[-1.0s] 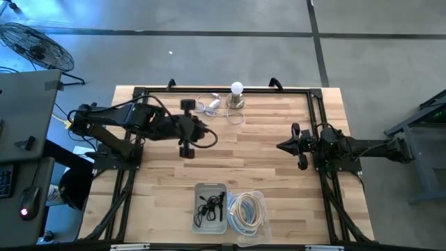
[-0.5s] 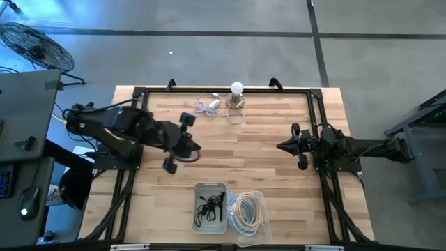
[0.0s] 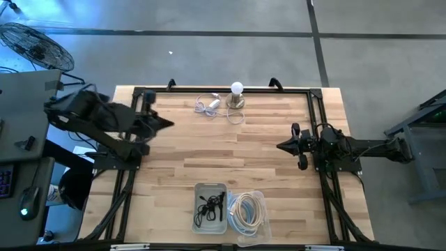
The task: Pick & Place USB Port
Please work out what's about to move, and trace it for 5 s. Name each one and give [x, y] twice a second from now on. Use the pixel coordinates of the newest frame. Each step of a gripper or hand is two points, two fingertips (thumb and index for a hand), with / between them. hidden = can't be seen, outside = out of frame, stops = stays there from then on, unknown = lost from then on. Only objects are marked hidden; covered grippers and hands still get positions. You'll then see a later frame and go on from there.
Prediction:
robot's left gripper: [175, 124]/[175, 124] [139, 107]/[139, 107] [135, 115]/[135, 115] [153, 133]/[153, 133] [163, 150]/[163, 150] [165, 155]/[165, 155] [170, 160]/[170, 160] [173, 163]/[173, 163] [173, 162]/[173, 162] [172, 164]/[172, 164] [175, 157]/[175, 157]

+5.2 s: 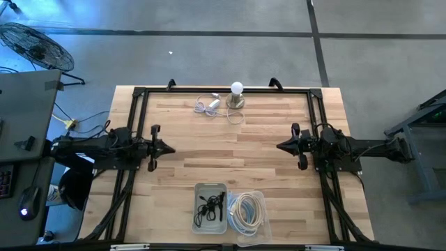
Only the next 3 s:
human hand: outside outside outside [2, 207]/[13, 199] [12, 206]/[22, 193] stops

